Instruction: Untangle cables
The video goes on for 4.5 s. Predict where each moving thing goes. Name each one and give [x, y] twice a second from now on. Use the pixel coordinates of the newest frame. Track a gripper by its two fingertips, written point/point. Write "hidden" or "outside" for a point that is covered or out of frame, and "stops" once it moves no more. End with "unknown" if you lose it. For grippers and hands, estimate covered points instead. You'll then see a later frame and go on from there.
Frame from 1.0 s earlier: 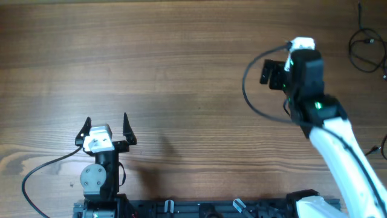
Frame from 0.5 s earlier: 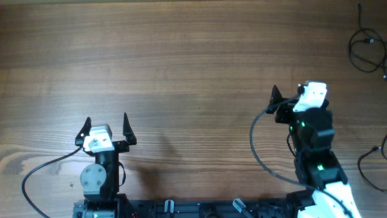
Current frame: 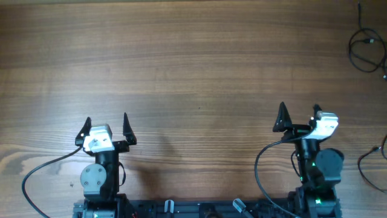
robot's right gripper: [282, 103]/[314, 105] [287, 110]/[319, 113] [283, 113]/[317, 112] stops

